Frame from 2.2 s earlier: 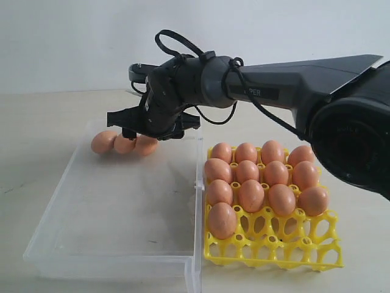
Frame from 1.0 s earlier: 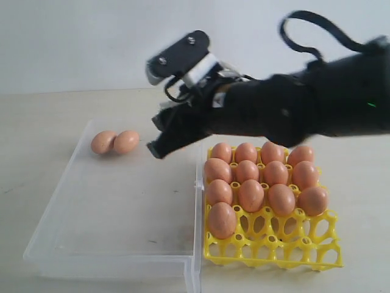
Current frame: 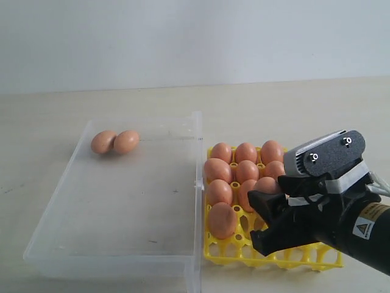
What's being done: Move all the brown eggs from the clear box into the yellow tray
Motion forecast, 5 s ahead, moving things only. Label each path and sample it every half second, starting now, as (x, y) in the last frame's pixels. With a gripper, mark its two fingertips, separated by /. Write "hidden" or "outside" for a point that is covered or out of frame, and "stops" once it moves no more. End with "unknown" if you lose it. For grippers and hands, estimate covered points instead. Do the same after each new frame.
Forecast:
brown egg: (267, 192) (257, 208) (253, 220) stops
brown egg: (126, 142) (126, 142) (126, 142) (126, 142) (126, 142) (126, 142) hidden hidden (285, 195) (289, 213) (289, 223)
robot's right gripper: (251, 197)/(281, 182) (240, 214)/(267, 198) (238, 194)/(255, 183) (144, 115)/(160, 112) (105, 132)/(139, 134) (110, 140)/(142, 139) (114, 138)/(141, 132) (158, 134)/(184, 111) (265, 207)/(296, 184) (272, 219)/(303, 196) (277, 182)/(293, 172)

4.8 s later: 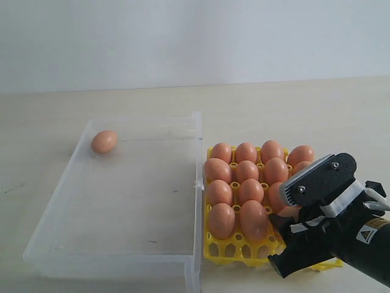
robot's right gripper: (271, 221)/(304, 197) (210, 110)/(210, 110) (95, 117)/(130, 113) (86, 136)/(119, 138) (88, 144)/(120, 145) (105, 139)/(106, 139) (103, 134)/(113, 131) (91, 134)/(120, 126) (90, 141)/(121, 133) (85, 137)/(117, 130) (86, 141)/(117, 134)

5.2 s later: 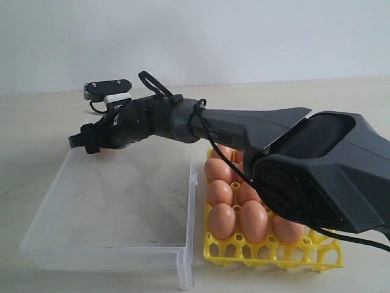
brown egg: (103, 139) (97, 130) (96, 133) (96, 137) (95, 138) (92, 132) (105, 120) (194, 125) (307, 173) (319, 207) (320, 213)
clear plastic box: (121, 195) (117, 191) (116, 190) (114, 189) stops
robot's right gripper: (87, 143)/(118, 136) (104, 143)/(105, 143) (92, 135)/(105, 129) (75, 136)/(106, 122) (79, 144)/(107, 130) (87, 143)/(107, 135) (93, 132)/(112, 121) (178, 133)/(202, 116) (309, 199)/(339, 189) (310, 225)/(339, 215) (306, 232)/(343, 218)

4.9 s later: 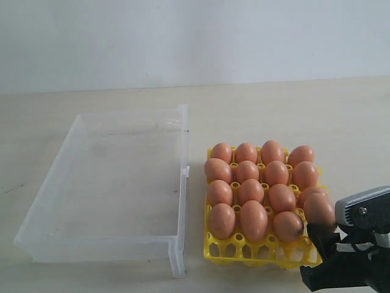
brown egg: (320, 212) (319, 218) (319, 223) stops
robot's right gripper: (309, 230)/(340, 219) (324, 214)/(353, 205) outside outside outside outside outside outside stops

